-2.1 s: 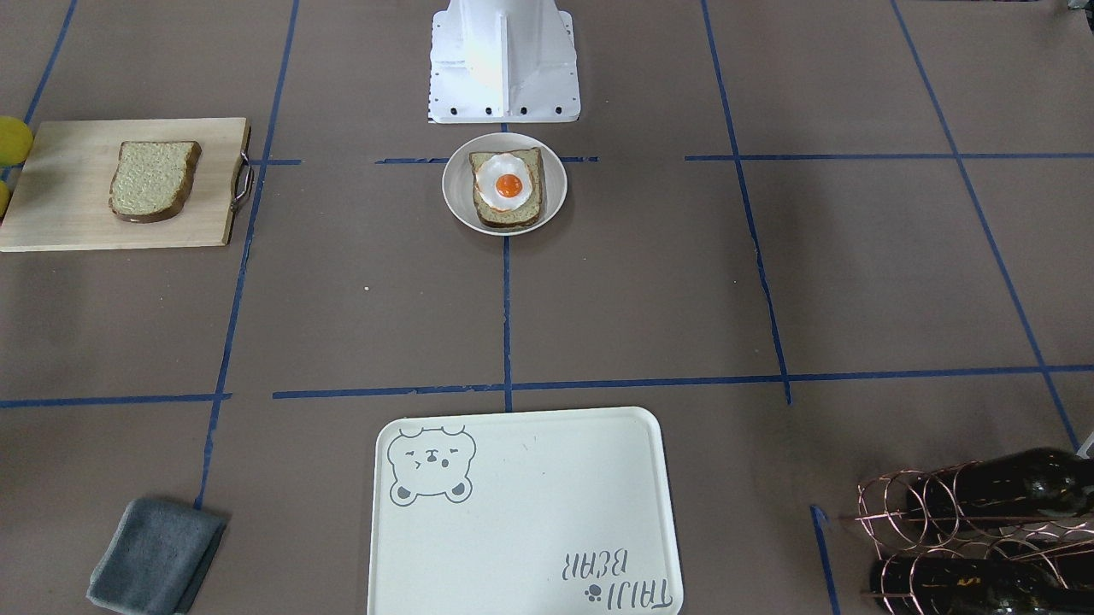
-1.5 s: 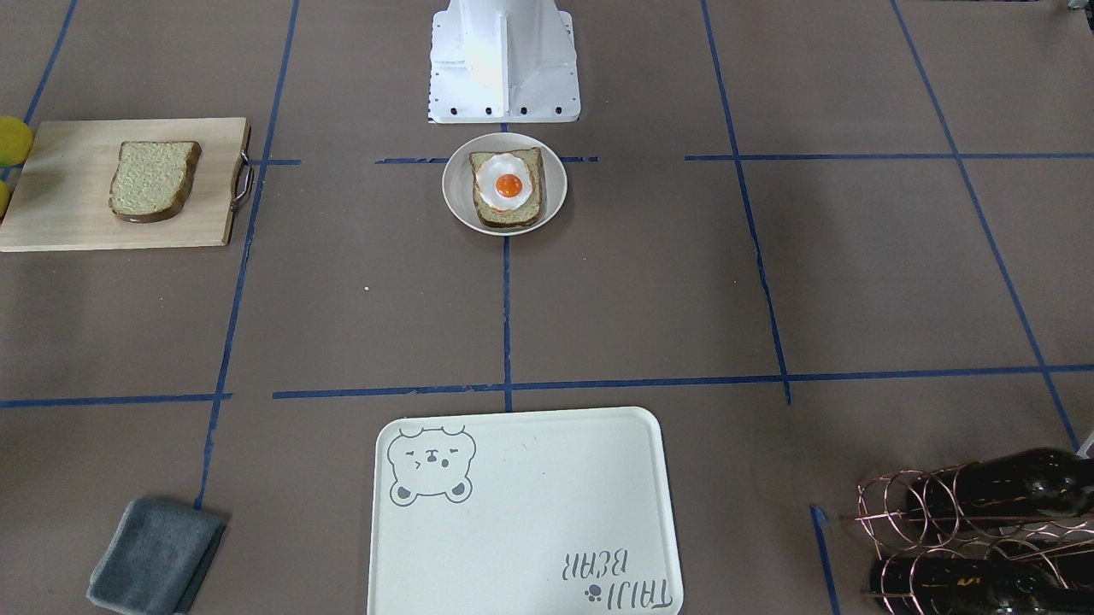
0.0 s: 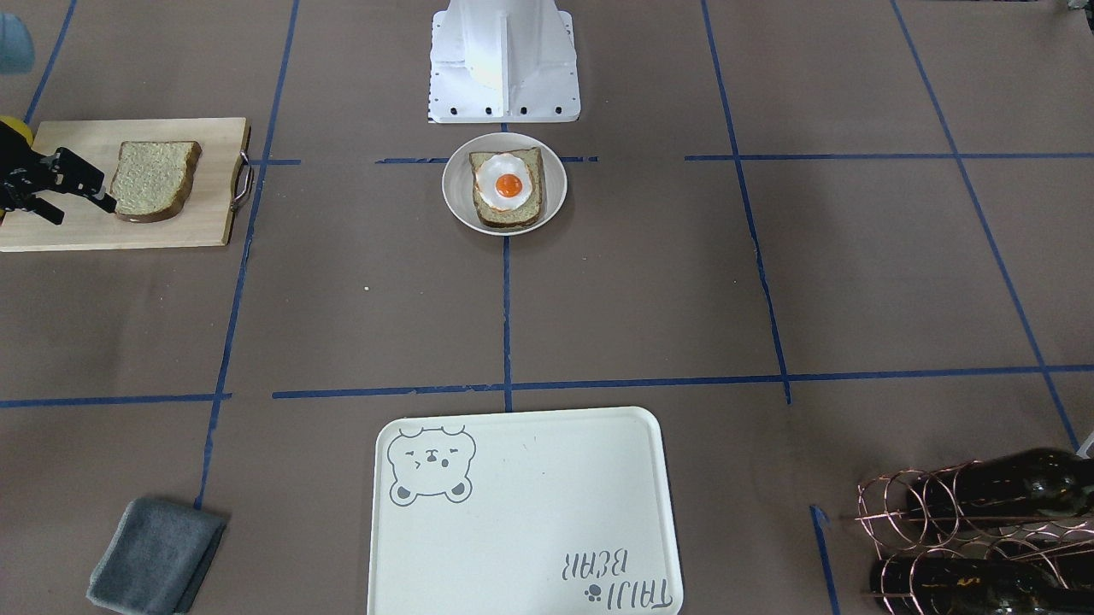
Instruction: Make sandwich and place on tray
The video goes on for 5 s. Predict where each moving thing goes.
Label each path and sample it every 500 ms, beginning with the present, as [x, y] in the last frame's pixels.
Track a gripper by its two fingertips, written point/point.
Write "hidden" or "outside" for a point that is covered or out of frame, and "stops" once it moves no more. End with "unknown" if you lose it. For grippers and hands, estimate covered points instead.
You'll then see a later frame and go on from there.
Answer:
plain bread slice: [154, 179] [154, 179] [154, 179] [154, 179] [153, 179] [150, 179] [266, 169] [382, 159] [456, 159] [489, 168] [504, 174]
robot's right gripper: [123, 195]/[76, 205] [136, 181]/[101, 184] [135, 181]/[105, 183] [130, 183]/[102, 184] [122, 184]/[113, 185] [125, 181]/[121, 182] [170, 169]/[167, 169] [324, 163]/[321, 164] [461, 163]/[458, 164] [474, 172]/[471, 172] [474, 176]/[470, 176]

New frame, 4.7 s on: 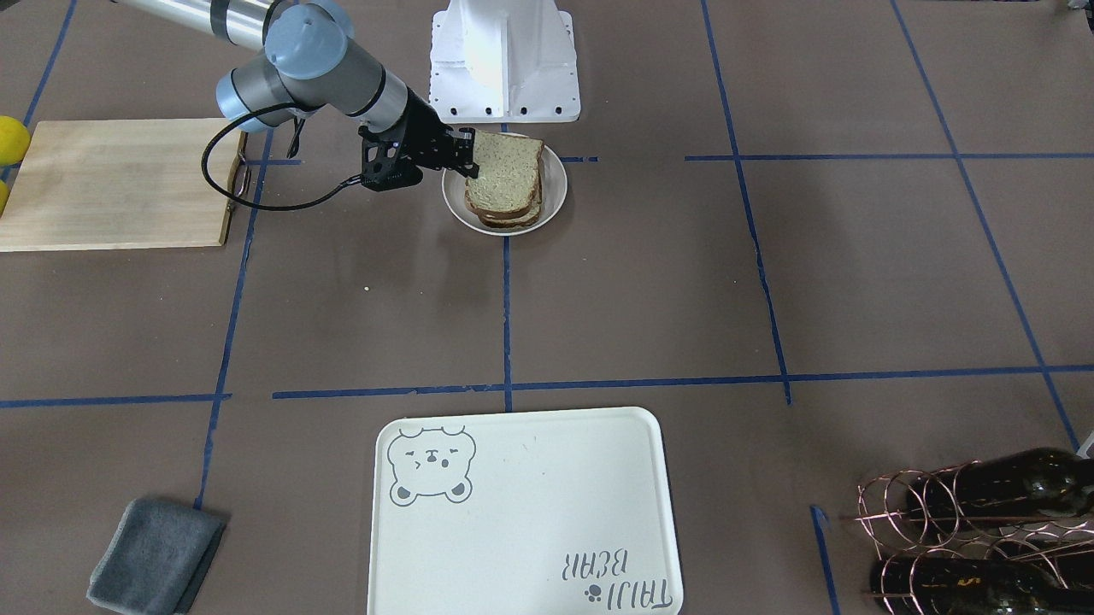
robot's left gripper: outside outside outside/[1072, 213] [929, 219]/[871, 193] [701, 178]/[653, 160] [608, 167]/[576, 160] [587, 178]/[561, 175] [579, 179]/[559, 176] [568, 175]/[553, 173] [559, 176]/[547, 174] [545, 163]/[543, 163]
robot's right gripper: [474, 174]/[471, 174] [477, 179]/[462, 181] [484, 173]/[440, 177] [462, 166]/[415, 171] [382, 178]/[335, 178] [361, 189]/[315, 188] [356, 195]/[310, 193] stops

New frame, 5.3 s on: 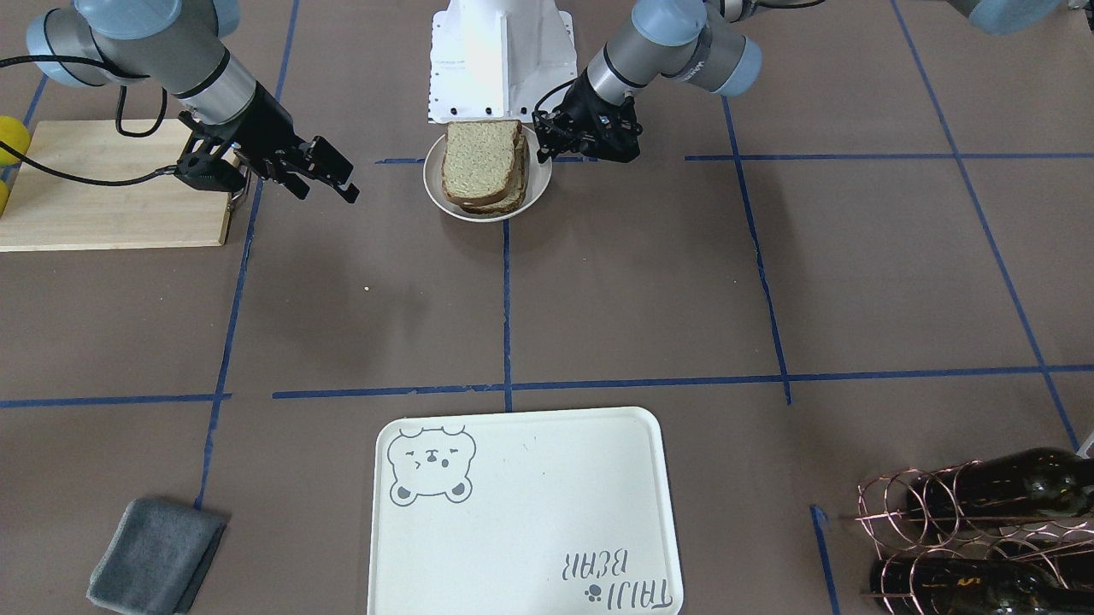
plain bread slice: [482, 162] [473, 281] [467, 397] [497, 463] [515, 507] [513, 514] stops
round white plate: [487, 173] [479, 286] [473, 397] [503, 463] [521, 506] [519, 512] stops
bread slice with egg topping: [489, 173] [480, 287] [473, 398] [503, 464] [521, 506] [518, 512] stops
robot's left gripper: [534, 156]/[532, 155] [512, 212]/[511, 213] [502, 341]/[501, 343] [527, 417]/[527, 419] [543, 438]/[542, 441] [552, 437]/[541, 453] [568, 399]/[555, 412] [654, 313]/[637, 317] [854, 285]/[830, 281] [1081, 255]/[1049, 248] outside
robot's right gripper: [348, 199]/[302, 196] [254, 192]/[214, 191] [179, 184]/[140, 186] [174, 182]/[136, 185] [174, 182]/[135, 185] [175, 184]/[135, 187] [171, 186]/[132, 189] [100, 197]/[62, 201] outside outside outside

